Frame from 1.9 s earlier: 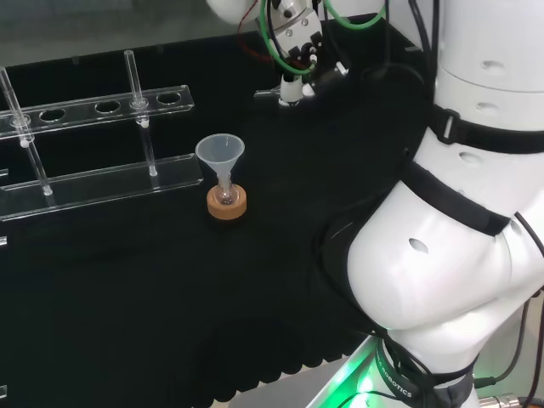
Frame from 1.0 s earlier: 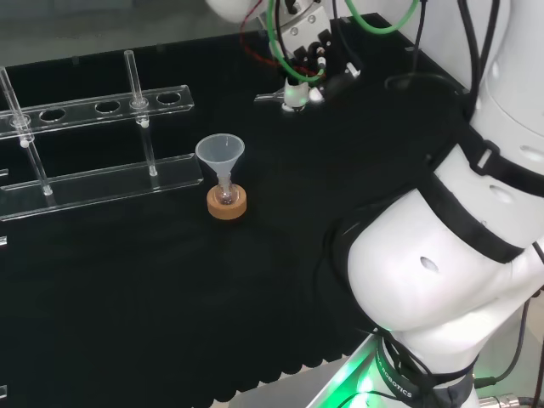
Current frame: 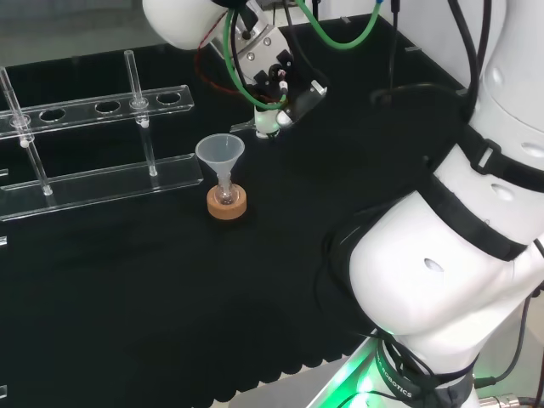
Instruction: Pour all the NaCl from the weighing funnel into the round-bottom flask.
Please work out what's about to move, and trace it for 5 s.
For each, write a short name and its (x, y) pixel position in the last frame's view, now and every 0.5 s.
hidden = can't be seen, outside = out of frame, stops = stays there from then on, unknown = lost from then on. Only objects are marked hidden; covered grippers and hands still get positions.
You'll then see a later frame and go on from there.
glass weighing funnel: (269, 121) (264, 121) (261, 121) (255, 125) (254, 126) (254, 126) (254, 125) (254, 125) (252, 124) stops
white NaCl powder: (283, 120) (277, 118) (272, 117) (263, 122) (260, 123) (258, 124) (256, 124) (254, 124) (250, 125) (244, 130) (236, 148)
robot's hand: (278, 132) (274, 134) (277, 132) (268, 134) (268, 134) (270, 133) (270, 130) (269, 129) (267, 126) stops

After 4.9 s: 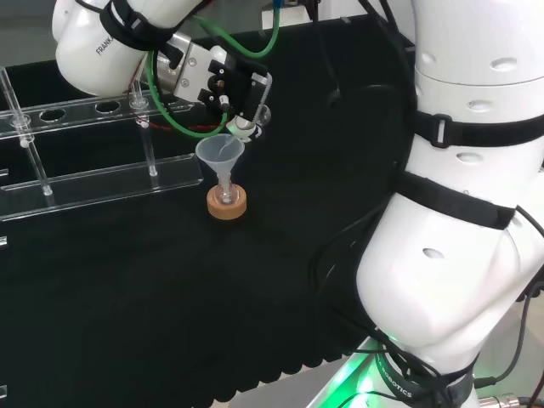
white NaCl powder: (238, 136) (227, 196) stops

